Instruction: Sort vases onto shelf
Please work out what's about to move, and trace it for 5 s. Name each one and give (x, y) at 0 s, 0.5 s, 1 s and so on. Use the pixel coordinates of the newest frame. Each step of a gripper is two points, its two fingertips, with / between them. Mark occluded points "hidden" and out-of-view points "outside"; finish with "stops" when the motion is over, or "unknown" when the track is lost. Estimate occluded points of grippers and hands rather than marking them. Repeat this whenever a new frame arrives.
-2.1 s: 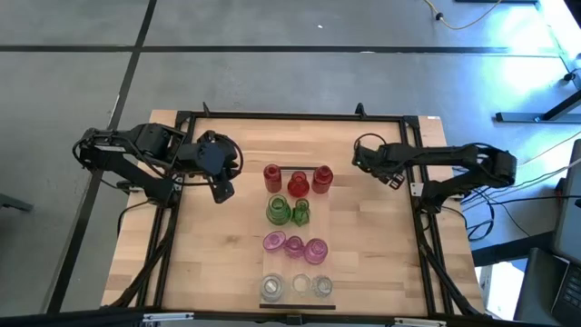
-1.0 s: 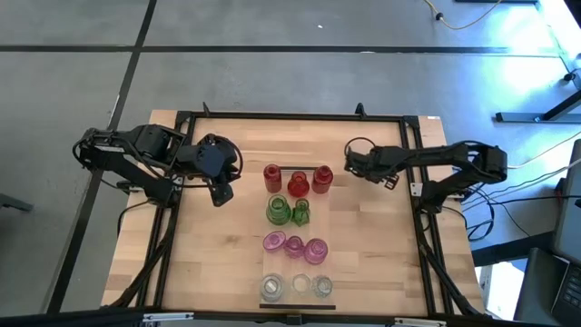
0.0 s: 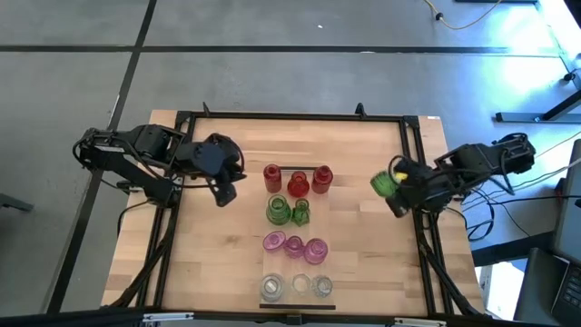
round green glass vase: (384, 184) (390, 215) (396, 245) (396, 252) (395, 253) (394, 253) (393, 253) (393, 253) (390, 252) (387, 251) (385, 249)
robot's left gripper: (244, 171)/(245, 177) (250, 171)/(252, 176) (249, 178)/(250, 183) (249, 178)/(250, 183) (249, 178)/(251, 183) (251, 178)/(253, 183) (251, 178)/(253, 183) (263, 184)/(265, 190) (265, 182)/(267, 187) (265, 186)/(266, 191) (264, 187)/(266, 192)
robot's right gripper: (389, 200)/(392, 198) (403, 248)/(405, 245) (415, 258)/(416, 254) (420, 261)/(421, 258) (405, 263)/(408, 259) (397, 259)/(402, 247) (387, 243)/(397, 235) (401, 262)/(411, 253) (393, 263)/(403, 255) (387, 252)/(397, 245) (385, 249)/(392, 244)

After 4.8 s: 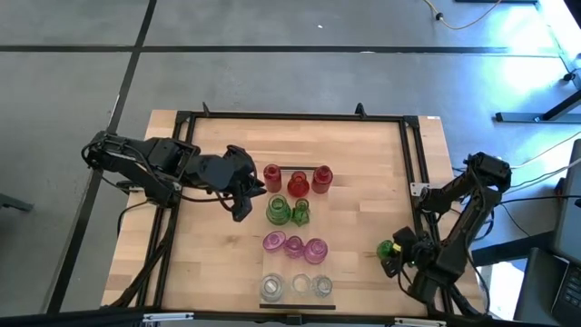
round green glass vase: (387, 251) (383, 247) (381, 238) (360, 208) (341, 210) (322, 212) (320, 214) (318, 216) stops
robot's left gripper: (265, 186)/(266, 191) (264, 187)/(266, 192) (264, 187)/(266, 192) (262, 186)/(264, 191) (262, 184)/(264, 189) (258, 178)/(259, 183) (258, 179)/(259, 185) (258, 180)/(259, 185) (258, 180)/(259, 185) (257, 180)/(258, 186) (230, 147)/(231, 153)
robot's right gripper: (384, 251)/(395, 244) (386, 246)/(389, 244) (385, 236)/(387, 234) (365, 208)/(367, 205) (332, 208)/(334, 204) (324, 213)/(326, 209) (321, 215)/(323, 210) (318, 215)/(320, 209) (317, 217)/(320, 208) (316, 216)/(320, 204) (360, 155)/(368, 143)

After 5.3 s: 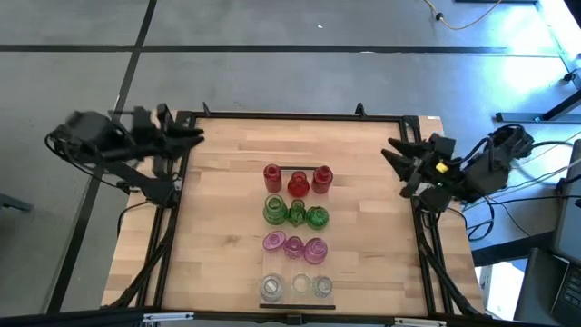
robot's left gripper: (206, 130)/(206, 136) (205, 138)/(205, 142) (223, 155)/(223, 155) (226, 165)/(226, 165) (235, 194)/(235, 194) stops
robot's right gripper: (383, 150)/(389, 141) (401, 141)/(401, 137) (403, 141)/(403, 140) (388, 151)/(388, 151) (369, 171)/(369, 171) stops

